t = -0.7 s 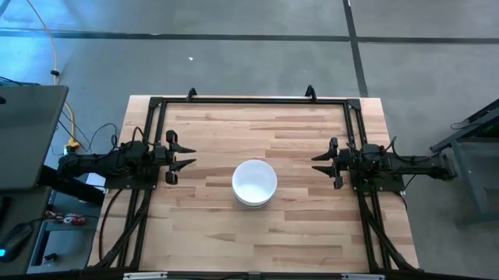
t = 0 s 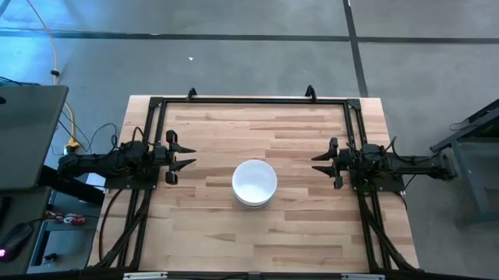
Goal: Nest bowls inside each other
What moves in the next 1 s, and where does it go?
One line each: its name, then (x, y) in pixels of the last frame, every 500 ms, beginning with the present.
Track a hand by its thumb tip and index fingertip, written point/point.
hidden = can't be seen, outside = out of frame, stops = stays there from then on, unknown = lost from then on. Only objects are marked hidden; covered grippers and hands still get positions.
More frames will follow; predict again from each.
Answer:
human hand: outside (6, 229)/(14, 233) (18, 229)/(31, 235)

